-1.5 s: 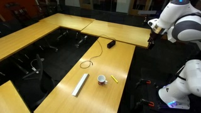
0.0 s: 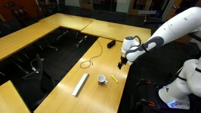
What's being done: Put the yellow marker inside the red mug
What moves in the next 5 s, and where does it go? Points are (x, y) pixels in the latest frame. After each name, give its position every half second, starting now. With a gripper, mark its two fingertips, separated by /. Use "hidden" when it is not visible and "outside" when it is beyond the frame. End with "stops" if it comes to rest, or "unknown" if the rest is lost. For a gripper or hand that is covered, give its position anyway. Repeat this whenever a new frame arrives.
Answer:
yellow marker: (115, 79) (115, 79) (115, 79) (115, 79) (115, 79) (115, 78) (116, 78) hidden hidden hidden (105, 72)
gripper: (125, 64)/(120, 69) (122, 67)/(118, 71) (122, 67)/(117, 71) (119, 73)/(114, 77) (118, 75)/(113, 79) (116, 77)/(114, 79) (116, 76)/(115, 77) (115, 75)/(114, 76) (112, 71)/(110, 72) (109, 72)/(108, 72) (107, 71)/(105, 71)

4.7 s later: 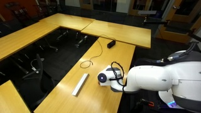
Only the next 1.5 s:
yellow marker: hidden (105, 72) (101, 73) (101, 76)
gripper: (109, 72)/(107, 72) (106, 71)/(104, 71) (101, 73)/(100, 73) (102, 76)/(101, 76)

